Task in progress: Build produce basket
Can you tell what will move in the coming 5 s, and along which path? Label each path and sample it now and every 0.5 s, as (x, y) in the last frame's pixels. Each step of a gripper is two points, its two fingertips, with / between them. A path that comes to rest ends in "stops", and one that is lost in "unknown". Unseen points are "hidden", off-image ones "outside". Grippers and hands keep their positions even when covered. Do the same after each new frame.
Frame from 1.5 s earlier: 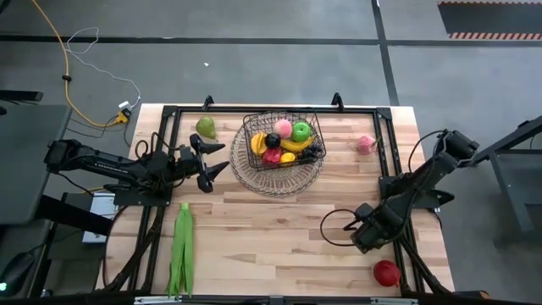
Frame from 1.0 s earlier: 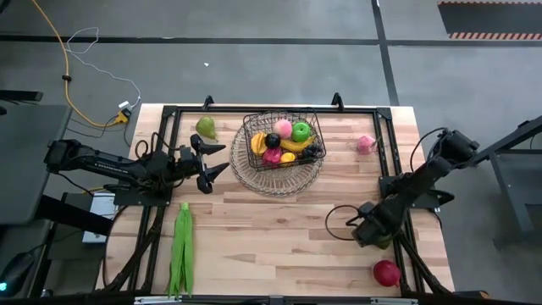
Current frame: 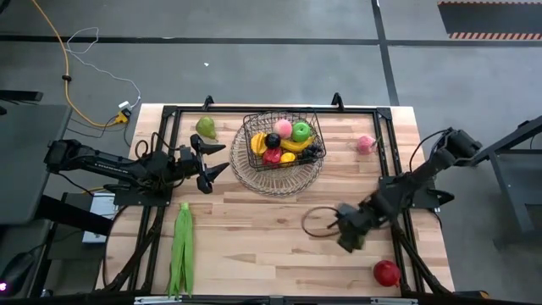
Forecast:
dark green avocado: (357, 240) (333, 212) (309, 184) (295, 158) (293, 140) (291, 137) (293, 143) stops
robot's right gripper: (347, 244)/(356, 233) (290, 190)/(292, 175) (288, 174)/(289, 158) (288, 171)/(290, 156) (285, 135)/(294, 125) (280, 140)/(291, 130) (284, 145)/(295, 135) (281, 146)/(294, 132) (297, 152)/(307, 136) (303, 165)/(307, 145) (302, 165)/(307, 145)

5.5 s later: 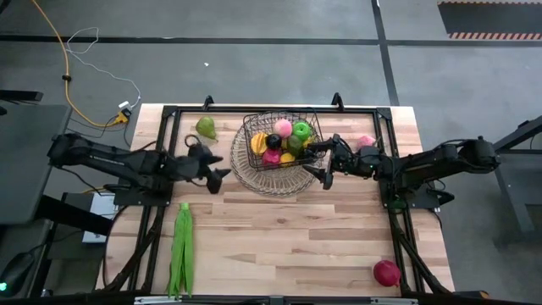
long green vegetable bunch: (181, 251) (181, 251) (183, 253) (177, 256) (170, 256) (179, 241) (207, 176) (234, 142) (251, 155) (257, 160) (259, 158)
robot's left gripper: (224, 158)/(232, 169) (185, 196)/(196, 205) (174, 210)/(186, 218) (177, 214)/(189, 221) (180, 216)/(185, 219) (206, 205)/(208, 207) (240, 133)/(242, 136) (274, 120)/(275, 123) (291, 145)/(290, 149) (292, 148)/(293, 152) (299, 146)/(299, 154)

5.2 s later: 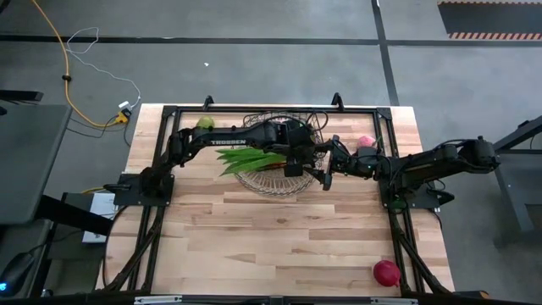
robot's left gripper: (300, 145)/(300, 155) (296, 132)/(297, 147) (279, 111)/(284, 127) (250, 138)/(255, 155) (232, 157)/(233, 173) stops
robot's right gripper: (302, 167)/(307, 147) (302, 167)/(307, 147) (302, 167)/(307, 147) (302, 168)/(306, 148) (302, 167)/(306, 148) (302, 167)/(306, 148) (314, 142)/(330, 131) (354, 142)/(374, 136) (358, 140)/(377, 136) (360, 142)/(379, 140) (357, 150)/(375, 146)

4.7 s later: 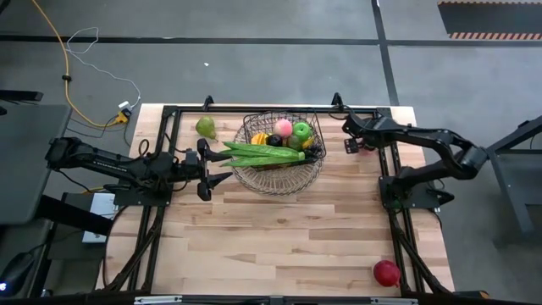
pink peach: (366, 145) (366, 144) (363, 142) (345, 133) (310, 146) (292, 161) (288, 152) (296, 131) (300, 125) (301, 126) (303, 128)
robot's right gripper: (358, 147)/(377, 143) (357, 150)/(375, 145) (358, 149)/(373, 145) (341, 134)/(355, 127) (304, 152)/(310, 137) (280, 177)/(282, 159) (279, 177)/(282, 159) (293, 129)/(306, 117) (295, 132)/(307, 123) (296, 133)/(308, 122) (296, 129)/(309, 115)

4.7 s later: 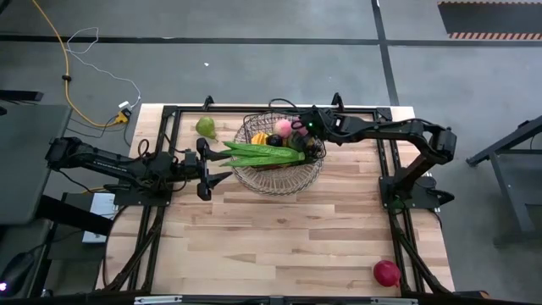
green pear: (206, 128) (206, 128) (206, 128) (206, 128) (206, 128) (206, 128) (206, 128) (206, 128) (205, 125) (207, 116) (225, 107)
robot's left gripper: (231, 156)/(233, 172) (231, 156)/(233, 172) (231, 156)/(233, 172) (231, 155)/(233, 171) (208, 113)/(221, 120) (196, 117)/(208, 122) (202, 121)/(213, 125) (202, 122)/(212, 126) (204, 122)/(211, 126) (203, 117)/(211, 120) (210, 97)/(217, 101)
robot's right gripper: (295, 133)/(310, 120) (298, 141)/(309, 125) (313, 165)/(315, 145) stops

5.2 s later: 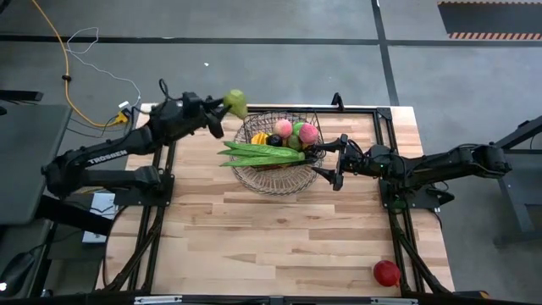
green pear: (236, 103) (237, 127) (237, 151) (247, 164) (248, 164) (254, 149) (262, 131) stops
robot's left gripper: (223, 99)/(229, 104) (229, 135)/(231, 143) (225, 148)/(225, 157) (239, 156)/(239, 166) (239, 155)/(240, 165) (239, 153)/(240, 163) (258, 125)/(263, 133) (258, 118)/(264, 123) (257, 119)/(265, 126) (258, 115)/(266, 124) (245, 150)/(246, 164)

